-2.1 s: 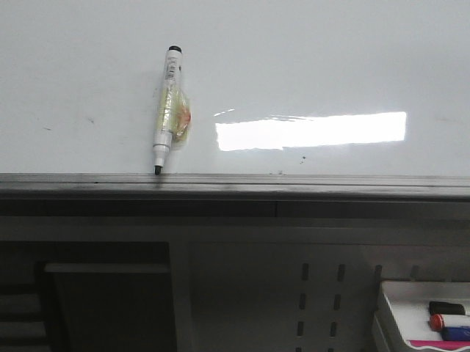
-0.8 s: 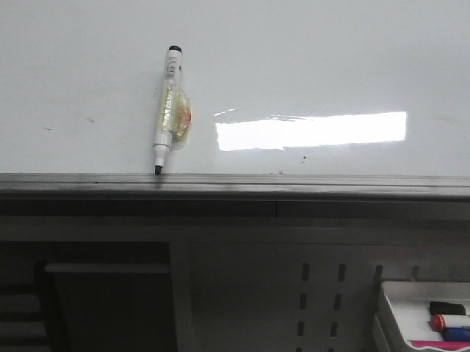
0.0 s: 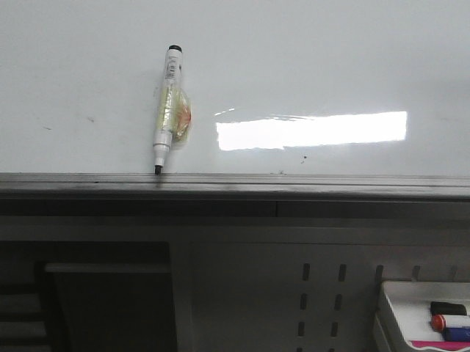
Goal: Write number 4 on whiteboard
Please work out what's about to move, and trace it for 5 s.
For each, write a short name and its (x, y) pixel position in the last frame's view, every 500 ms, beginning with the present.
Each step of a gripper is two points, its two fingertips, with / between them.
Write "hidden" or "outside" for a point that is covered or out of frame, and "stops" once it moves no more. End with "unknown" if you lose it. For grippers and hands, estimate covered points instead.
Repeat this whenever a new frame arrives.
white marker with taped red magnet: (169, 110) (169, 110) (177, 111) (199, 104) (228, 92) (236, 95) (245, 98) (246, 98) (248, 97) (307, 47) (298, 39)
left gripper: outside (181, 128)/(126, 128) (183, 138)/(144, 135) (179, 149)/(161, 130) (172, 154)/(165, 110) (179, 159)/(172, 108) (185, 164)/(179, 107) (186, 164)/(182, 103) (162, 122)/(175, 18) outside outside
right gripper: outside outside outside outside outside outside (192, 89)/(220, 94) (197, 85)/(223, 91) (199, 85)/(226, 90) (283, 35)/(305, 35) (283, 25)/(303, 21)

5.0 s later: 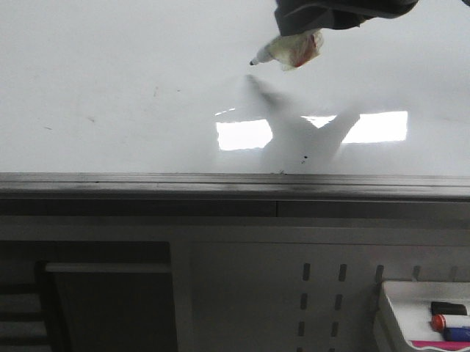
white marker with taped red magnet: (298, 39) (297, 45) (268, 92) (339, 91) (404, 72) (364, 31) (336, 30) (325, 39) (305, 44) (281, 46) (242, 52)
right gripper: (283, 24)/(303, 21) (284, 34)/(303, 28) (253, 81)/(272, 75) (324, 78)/(343, 74) (389, 57)/(409, 54) (352, 15)/(370, 12) (322, 14)/(341, 12) (312, 23)/(330, 21) (289, 26)/(309, 25) (262, 28)/(284, 27) (211, 37)/(239, 35)

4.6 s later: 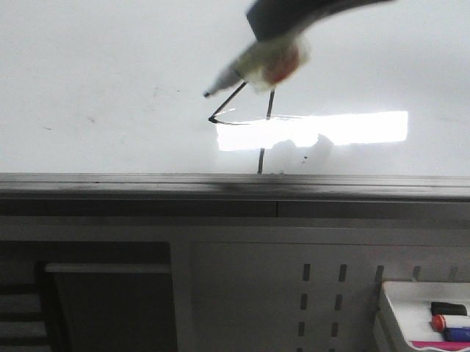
white marker with taped red magnet: (276, 46) (234, 53) (192, 60) (187, 61) (191, 65) (185, 59) (171, 48) (137, 59) (139, 64) (154, 59) (154, 59)
left gripper: outside outside (117, 135)/(117, 79) (138, 139)/(125, 80) (144, 147)/(127, 85) (146, 143)/(127, 84) (149, 127)/(127, 83) (137, 115)/(111, 103) (144, 111)/(120, 111) (162, 105)/(138, 109) (164, 104)/(141, 109)
right gripper: (257, 28)/(279, 28) (199, 39)/(229, 37) (141, 51)/(179, 46) (135, 50)/(173, 46) (141, 57)/(179, 50) (139, 40)/(178, 33) (135, 21)/(176, 15) outside outside outside outside

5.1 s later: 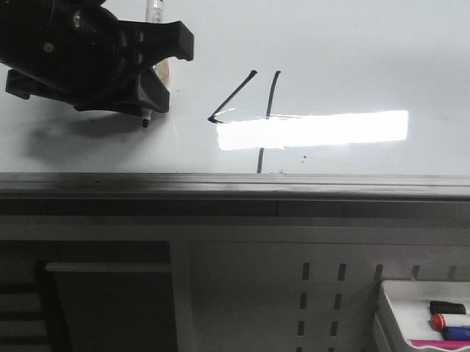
white marker with taped red magnet: (154, 59) (151, 60) (150, 64) (149, 66) stops
left gripper: (164, 103)/(141, 109) (164, 103)/(141, 109) (164, 103)/(140, 109) (164, 103)/(139, 109) (178, 97)/(131, 109) (192, 90)/(124, 108) (128, 37)/(55, 43) outside outside outside outside

